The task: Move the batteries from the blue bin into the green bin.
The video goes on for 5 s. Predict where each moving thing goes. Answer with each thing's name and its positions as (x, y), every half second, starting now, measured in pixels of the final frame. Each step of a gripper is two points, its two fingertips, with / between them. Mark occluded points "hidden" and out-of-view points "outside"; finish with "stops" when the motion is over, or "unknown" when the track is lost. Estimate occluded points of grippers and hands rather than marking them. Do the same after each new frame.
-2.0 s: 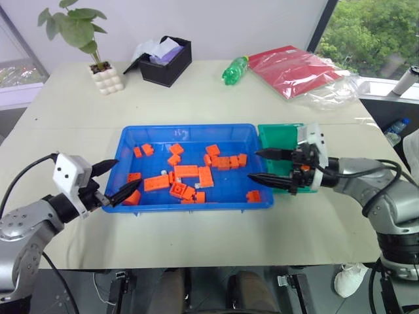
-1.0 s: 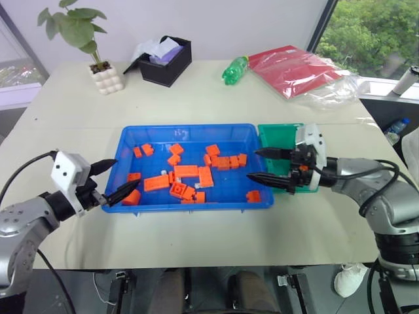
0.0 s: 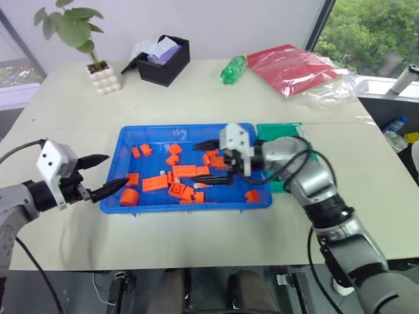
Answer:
long orange brick: (155, 183) (151, 184) (150, 185) (147, 185) (136, 180) (126, 172) (137, 171) stops
left gripper: (110, 157)/(129, 179) (112, 155)/(133, 177) (114, 154)/(137, 175) (115, 150)/(139, 171) (116, 149)/(140, 170) (117, 148)/(139, 170) (117, 148)/(140, 168) (118, 145)/(143, 163) (99, 159)/(120, 180) (107, 159)/(128, 183) (107, 158)/(130, 179)
right gripper: (192, 148)/(189, 179) (156, 152)/(156, 181) (144, 167)/(148, 195) (142, 174)/(144, 195) (135, 173)/(136, 186) (123, 160)/(124, 176) (124, 147)/(126, 170) (156, 128)/(142, 154) (148, 157)/(131, 184) (141, 169)/(128, 199) (153, 162)/(139, 187)

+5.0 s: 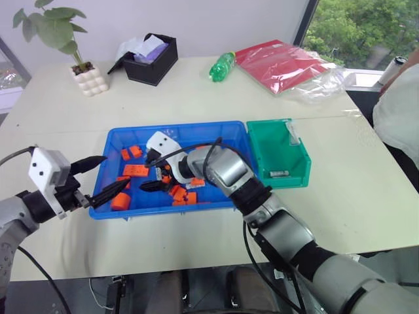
long orange brick: (197, 175) (197, 175) (199, 175) (200, 175) (200, 175) (201, 175) stops
gray battery: (159, 175) (158, 175) (149, 178) (145, 178) (164, 153) (204, 124) (238, 137) (273, 150) (270, 158) hidden hidden
left gripper: (107, 158)/(130, 179) (109, 153)/(133, 175) (107, 152)/(132, 172) (106, 150)/(131, 170) (108, 147)/(133, 167) (117, 140)/(139, 162) (129, 134)/(149, 155) (140, 128)/(159, 149) (137, 133)/(154, 155) (136, 150)/(153, 173) (134, 151)/(152, 174)
right gripper: (153, 162)/(139, 187) (154, 164)/(144, 188) (150, 173)/(145, 184) (148, 176)/(146, 182) (167, 152)/(164, 158) (208, 123)/(203, 129) (242, 136)/(237, 141) (276, 148)/(271, 152) (288, 116)/(268, 132) (204, 131)/(183, 148) (183, 152)/(161, 168)

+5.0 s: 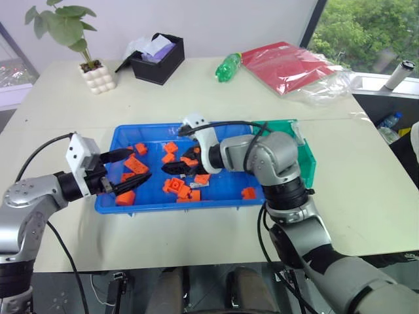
long orange brick: (204, 174) (204, 174) (206, 175) (208, 175) (208, 175) (208, 175) (211, 174) (206, 175) (211, 174) stops
gray battery: (181, 170) (181, 170) (181, 170) (176, 162) (198, 118) (261, 118) (273, 146) (272, 148) hidden hidden hidden
left gripper: (134, 151)/(152, 174) (136, 151)/(155, 173) (136, 148)/(156, 169) (132, 146)/(153, 167) (134, 143)/(155, 163) (146, 142)/(164, 164) (151, 133)/(168, 156) (153, 132)/(168, 154) (151, 132)/(168, 154) (147, 134)/(165, 156) (147, 136)/(166, 157)
right gripper: (183, 152)/(161, 168) (183, 161)/(163, 177) (184, 162)/(164, 176) (179, 159)/(174, 164) (200, 115)/(195, 120) (264, 116)/(259, 121) (289, 133)/(271, 141) (285, 96)/(257, 105) (240, 118)/(238, 151) (219, 142)/(230, 173) (205, 156)/(221, 179)

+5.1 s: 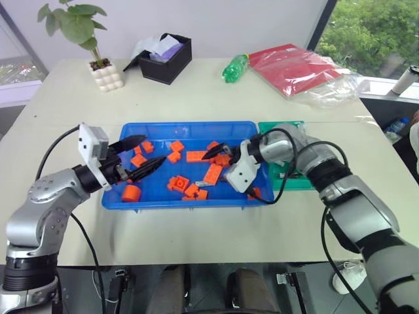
long orange brick: (213, 174) (210, 171) (204, 158) (196, 142) stops
gray battery: (205, 183) (206, 186) (208, 192) (207, 192) (206, 192) (206, 192) (207, 192) (207, 192) (206, 193) (206, 194) (208, 186)
left gripper: (147, 137)/(166, 157) (142, 136)/(163, 156) (142, 135)/(162, 156) (141, 136)/(161, 157) (140, 137)/(159, 159) (140, 137)/(159, 161) (145, 135)/(163, 161) (146, 138)/(165, 162) (144, 136)/(164, 159) (142, 135)/(163, 157) (138, 133)/(160, 154)
right gripper: (202, 159)/(219, 180) (203, 164)/(217, 176) (200, 155)/(208, 161) (199, 137)/(206, 148) (217, 131)/(220, 152) (227, 132)/(226, 161) (208, 158)/(204, 185) (209, 167)/(204, 192) (210, 172)/(207, 197) (205, 176)/(205, 200) (204, 178)/(205, 191)

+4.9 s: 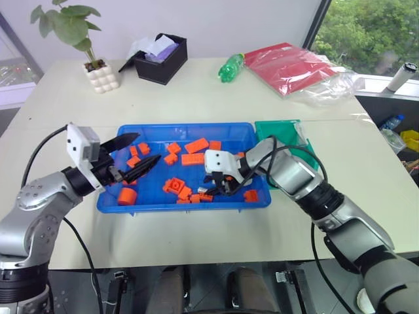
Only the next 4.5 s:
gray battery: (207, 192) (209, 169) (209, 169) (208, 168) (208, 169) (208, 169) (208, 169) (210, 162) (229, 127) (278, 131)
left gripper: (139, 134)/(161, 155) (136, 130)/(159, 151) (136, 128)/(159, 149) (136, 130)/(159, 150) (135, 133)/(158, 152) (135, 132)/(158, 152) (135, 132)/(158, 152) (136, 132)/(159, 153) (141, 133)/(162, 155) (149, 130)/(168, 154)
right gripper: (204, 181)/(205, 193) (207, 168)/(207, 184) (208, 159)/(206, 182) (208, 158)/(207, 181) (209, 159)/(209, 183) (210, 161)/(209, 185) (211, 158)/(208, 181) (208, 158)/(207, 165) (227, 123)/(226, 131) (278, 127)/(275, 134)

